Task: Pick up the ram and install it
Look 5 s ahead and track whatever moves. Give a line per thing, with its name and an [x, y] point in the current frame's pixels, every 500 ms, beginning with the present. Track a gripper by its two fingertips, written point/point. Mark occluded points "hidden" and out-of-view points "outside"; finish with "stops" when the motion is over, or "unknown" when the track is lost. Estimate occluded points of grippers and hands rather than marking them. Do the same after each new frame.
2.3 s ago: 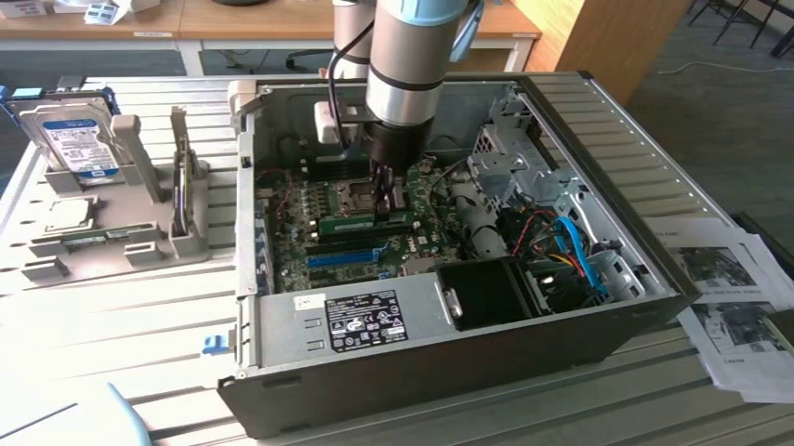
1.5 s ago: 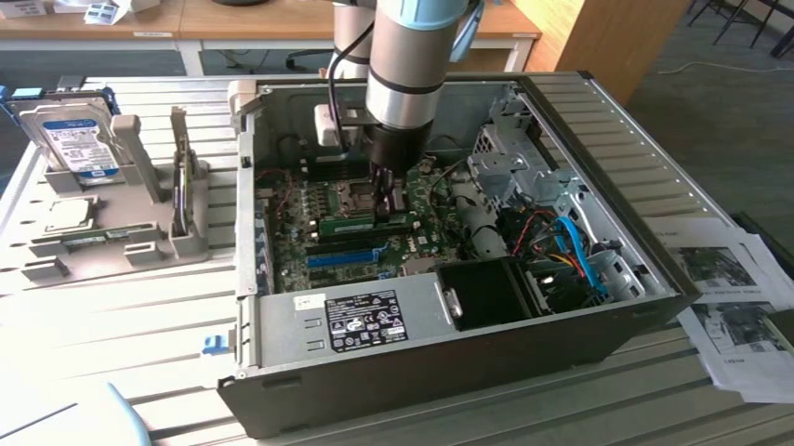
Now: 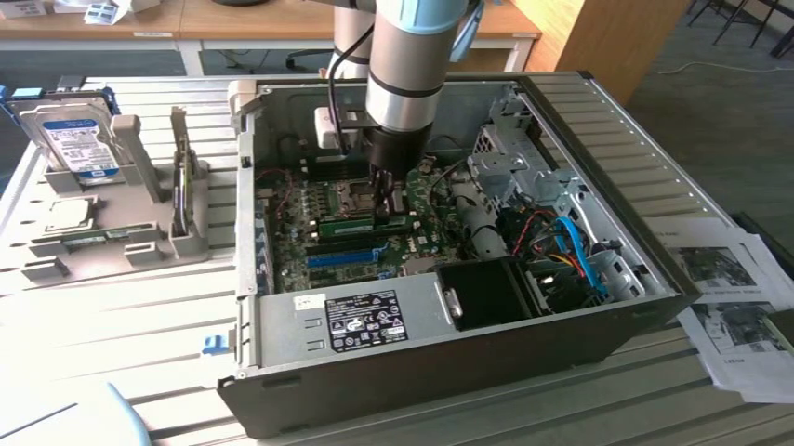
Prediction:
black robot gripper: [382, 225]/[381, 221] [382, 225]/[381, 221] [382, 226]/[381, 220] [382, 228]/[381, 218] [382, 228]/[381, 217] [382, 227]/[381, 216] [382, 227]/[381, 216] [382, 223]/[381, 212] [383, 220]/[381, 209] [383, 217]/[382, 206] [384, 213]/[383, 202]

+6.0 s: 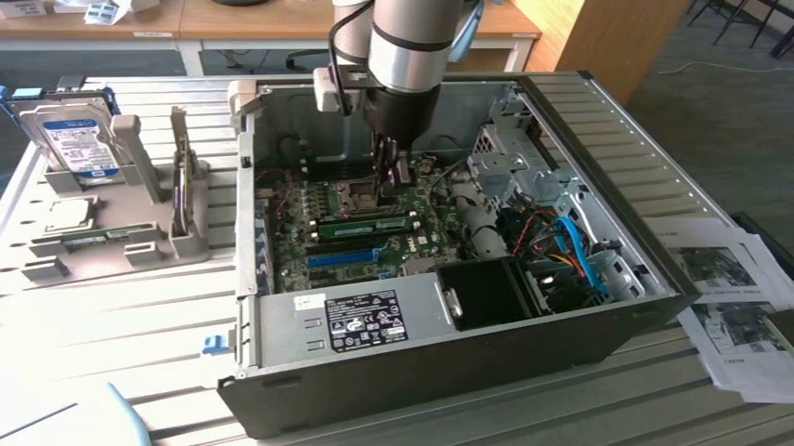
black robot gripper: [386, 206]/[383, 195] [386, 201]/[384, 190] [387, 197]/[385, 186] [388, 192]/[385, 181] [388, 188]/[386, 177] [389, 183]/[386, 172] [389, 179]/[387, 168] [390, 175]/[388, 164] [391, 171]/[388, 160] stops

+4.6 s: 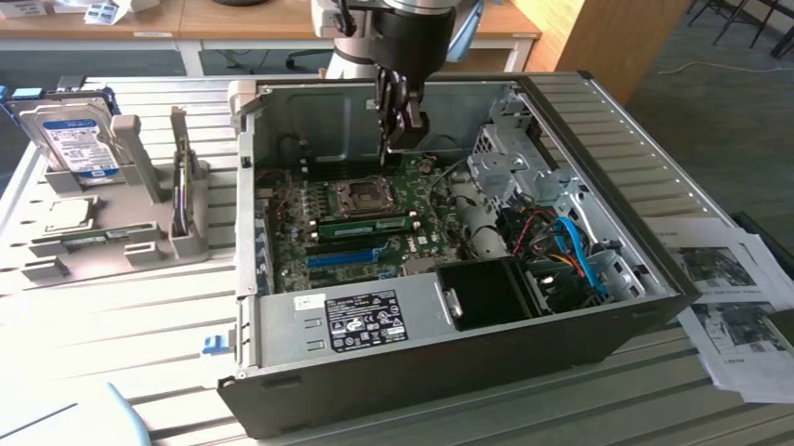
black robot gripper: [392, 166]/[390, 155] [392, 165]/[390, 156] [391, 164]/[390, 157] [391, 163]/[391, 158] [393, 162]/[393, 158] [398, 162]/[398, 158] [403, 162]/[403, 158] [409, 161]/[409, 157] [414, 161]/[414, 157] stops

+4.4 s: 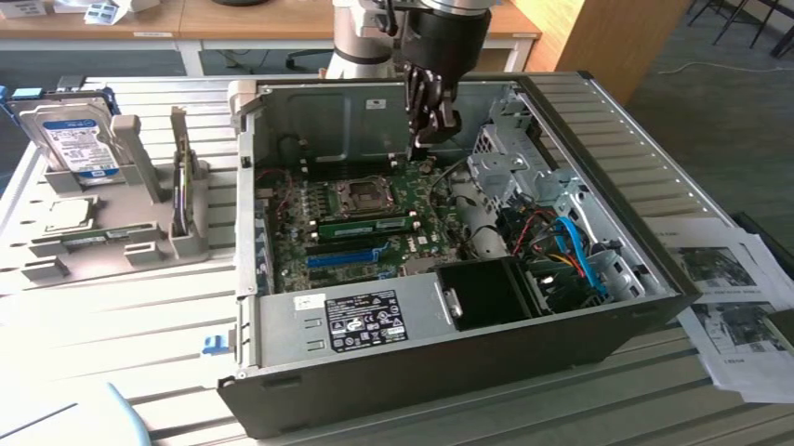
black robot gripper: [418, 161]/[418, 157] [417, 165]/[417, 162] [416, 170]/[416, 166] [416, 173]/[416, 170] [415, 177]/[415, 173] [414, 180]/[414, 177] [414, 184]/[414, 180] [413, 188]/[413, 184] [412, 192]/[412, 188] [411, 195]/[411, 191] [410, 199]/[410, 196]

